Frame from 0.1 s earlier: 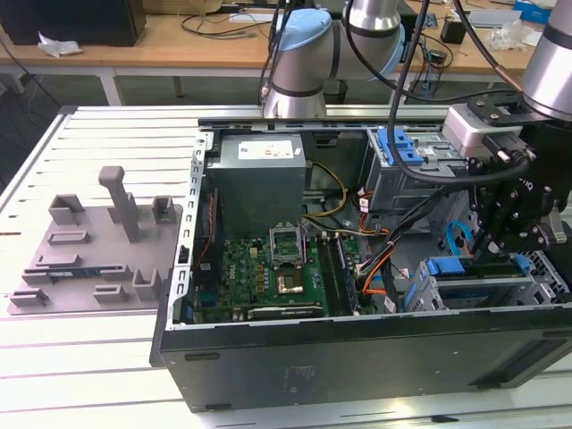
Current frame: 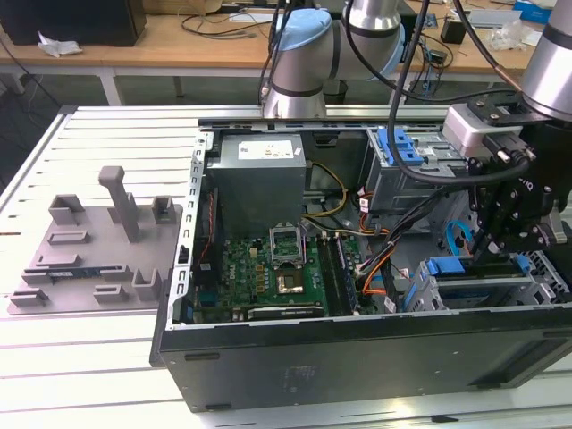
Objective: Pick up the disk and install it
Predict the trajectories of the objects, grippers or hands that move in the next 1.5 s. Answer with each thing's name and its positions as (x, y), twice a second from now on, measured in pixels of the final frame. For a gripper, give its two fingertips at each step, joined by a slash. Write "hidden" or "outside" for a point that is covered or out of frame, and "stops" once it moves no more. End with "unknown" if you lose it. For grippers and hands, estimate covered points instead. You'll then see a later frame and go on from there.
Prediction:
gripper: (479, 253)/(481, 257) (476, 244)/(488, 261) (480, 232)/(496, 253) (484, 220)/(502, 241)

